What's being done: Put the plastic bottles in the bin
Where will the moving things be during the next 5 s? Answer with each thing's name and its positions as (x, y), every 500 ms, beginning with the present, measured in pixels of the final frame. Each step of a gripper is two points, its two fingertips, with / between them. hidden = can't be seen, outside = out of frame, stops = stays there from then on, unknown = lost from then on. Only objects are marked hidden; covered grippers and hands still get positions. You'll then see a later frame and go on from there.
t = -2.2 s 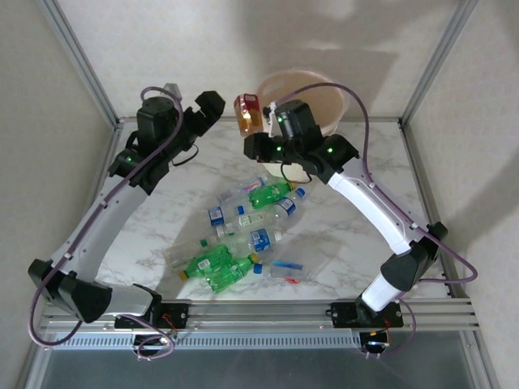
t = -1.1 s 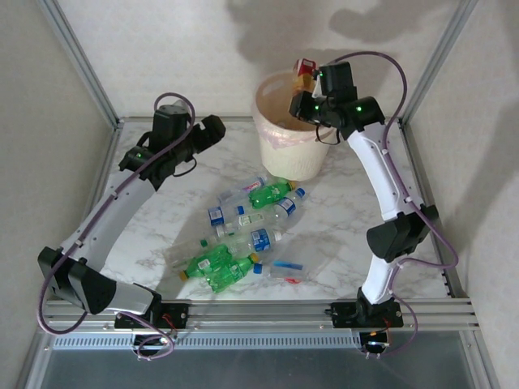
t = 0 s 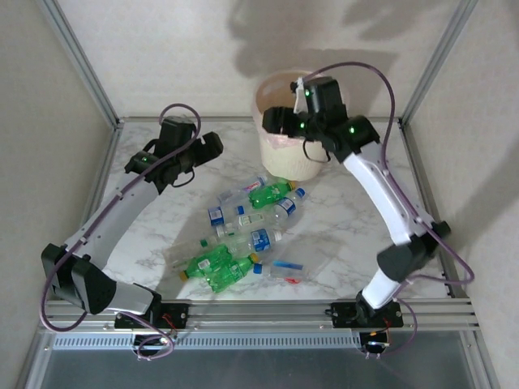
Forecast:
robot's left gripper: (190, 155)/(215, 143) (196, 161)/(219, 151) (214, 168)/(237, 161) (215, 167)/(237, 160) (217, 166)/(240, 159) (216, 165)/(239, 158) (212, 165)/(236, 159) (211, 165)/(235, 159) (210, 167)/(234, 161) stops
robot's right gripper: (267, 120)/(286, 122) (266, 182)/(286, 180) (282, 199)/(305, 203) (286, 211)/(309, 218) (290, 209)/(312, 219) (285, 206)/(305, 218) (277, 202)/(298, 213) (278, 200)/(299, 210) (283, 207)/(303, 216) (283, 211)/(304, 219) (280, 215)/(300, 221)

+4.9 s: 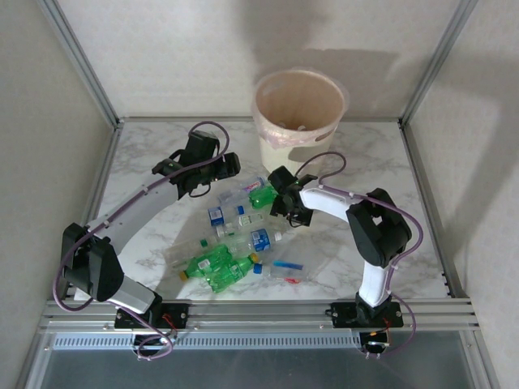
clear bottle with blue label and blue cap: (291, 205) (291, 205) (293, 200) (298, 181) (311, 117) (326, 82) (321, 91) (295, 120) hidden hidden (302, 131)
robot's left gripper: (210, 169)/(234, 164) (210, 169)/(234, 164) (210, 169)/(234, 163) (209, 164)/(233, 157) (210, 155)/(234, 147) (204, 151)/(228, 142) (195, 153)/(219, 143) (192, 157)/(215, 146) (185, 172)/(208, 158) (206, 184)/(231, 178) (219, 184)/(244, 186)
robot's right gripper: (280, 214)/(301, 220) (283, 216)/(298, 221) (285, 219)/(300, 223) (283, 193)/(299, 198) (298, 116)/(316, 122) (313, 91)/(329, 98) (309, 96)/(328, 103) (304, 93)/(327, 101) (262, 139)/(286, 138) (265, 158)/(291, 156) (271, 159)/(297, 160)

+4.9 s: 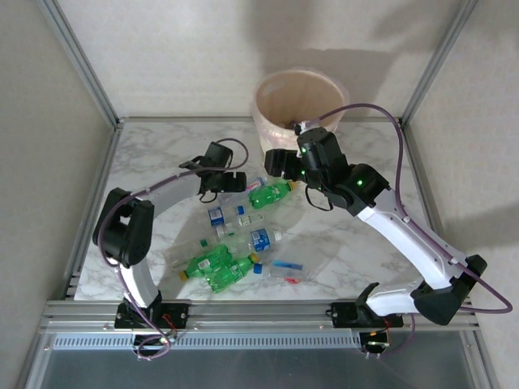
clear bottle with purple label and pale cap: (242, 190) (244, 190) (236, 184) (229, 179) (224, 177) (221, 172) (216, 138) (220, 88) (276, 93) (295, 118) (304, 113)
robot's left gripper: (215, 184)/(240, 184) (220, 185)/(246, 190) (215, 188)/(240, 192) (218, 182)/(239, 184) (214, 183)/(230, 182) (214, 181)/(228, 180) (210, 144)/(225, 141) (212, 80)/(229, 73) (274, 95)/(289, 89) (279, 89)/(301, 76) (263, 89)/(289, 77)
robot's right gripper: (271, 157)/(296, 158) (273, 159)/(299, 162) (273, 160)/(299, 162) (271, 161)/(296, 164) (271, 162)/(294, 164) (273, 161)/(296, 164) (285, 174)/(309, 176) (289, 189)/(312, 190) (296, 202)/(319, 204) (298, 203)/(322, 205) (288, 225)/(312, 222)

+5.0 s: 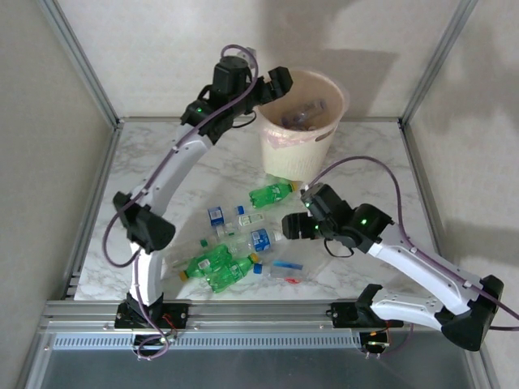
clear bottle with red and light blue label: (283, 271) (283, 271) (283, 271) (284, 268) (297, 267) (310, 265) (306, 261) (300, 244) (290, 186) (300, 120) (310, 94)
robot's left gripper: (262, 89)/(289, 77) (214, 103)/(242, 91) (203, 114)/(230, 101) (200, 112)/(226, 100) (202, 114)/(227, 102) (205, 113)/(228, 101) (207, 113)/(229, 101) (208, 114)/(230, 102) (209, 115)/(231, 103) (206, 122)/(228, 109) (206, 155)/(229, 147)
robot's right gripper: (287, 226)/(312, 223) (269, 268)/(293, 253) (269, 278)/(293, 260) (274, 276)/(297, 260) (287, 268)/(311, 258) (297, 267)/(321, 262) (298, 261)/(315, 258) (292, 243)/(307, 241) (274, 188)/(291, 186) (290, 93)/(309, 96) (312, 69)/(329, 74)

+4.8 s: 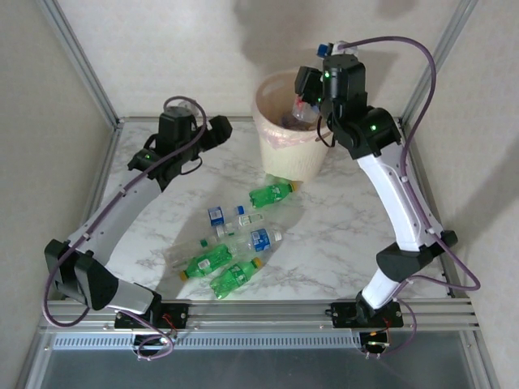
clear bottle with red and light blue label: (312, 86) (307, 106) (303, 123) stops
green bottle with yellow cap: (272, 194) (272, 194) (272, 194) (272, 194) (273, 194) (275, 196) (280, 191) (288, 181) (297, 170) (297, 169) (298, 165)
robot's left gripper: (203, 135)/(226, 124) (229, 159)/(253, 161) (247, 178)/(271, 191) (257, 186)/(276, 203) (264, 186)/(279, 200) (268, 190)/(279, 201) (270, 183)/(281, 194) (283, 177)/(295, 189) (287, 165)/(301, 177) (289, 166)/(303, 178) (287, 161)/(308, 179)
robot's right gripper: (306, 73)/(324, 78) (314, 66)/(332, 73) (313, 72)/(339, 83) (331, 83)/(358, 96) (339, 96)/(365, 109) (351, 101)/(377, 115) (353, 108)/(379, 121) (345, 125)/(367, 139) (326, 134)/(345, 147) (311, 142)/(324, 152) (310, 145)/(316, 149)

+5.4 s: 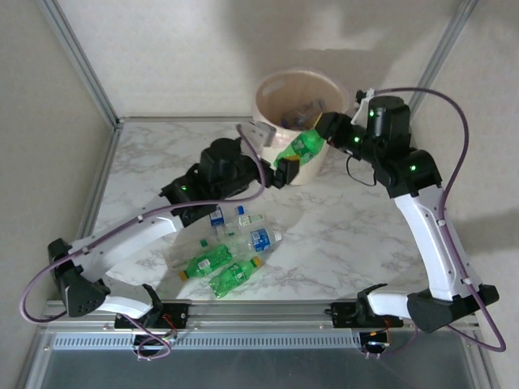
green bottle with yellow cap: (301, 149) (309, 104) (312, 97) (308, 104) (305, 126) stops
clear bottle with blue label and blue cap: (217, 216) (217, 216) (217, 216) (217, 216) (217, 216) (217, 216) (218, 216) (222, 213) (228, 209) (231, 203) (232, 198)
robot's left gripper: (268, 141)/(297, 157) (214, 122)/(248, 120) (211, 129)/(241, 122) (202, 139)/(231, 130) (188, 162)/(215, 150) (191, 202)/(214, 186) (193, 218)/(211, 196) (201, 225)/(217, 203) (211, 217)/(226, 196) (218, 211)/(230, 194) (219, 202)/(230, 189)
robot's right gripper: (318, 122)/(325, 126) (331, 74)/(339, 79) (332, 67)/(341, 71) (318, 65)/(338, 74) (297, 102)/(320, 106) (254, 170)/(277, 164) (257, 166)/(281, 161) (267, 162)/(292, 159) (271, 163)/(296, 160) (274, 165)/(300, 163) (278, 164)/(303, 163)

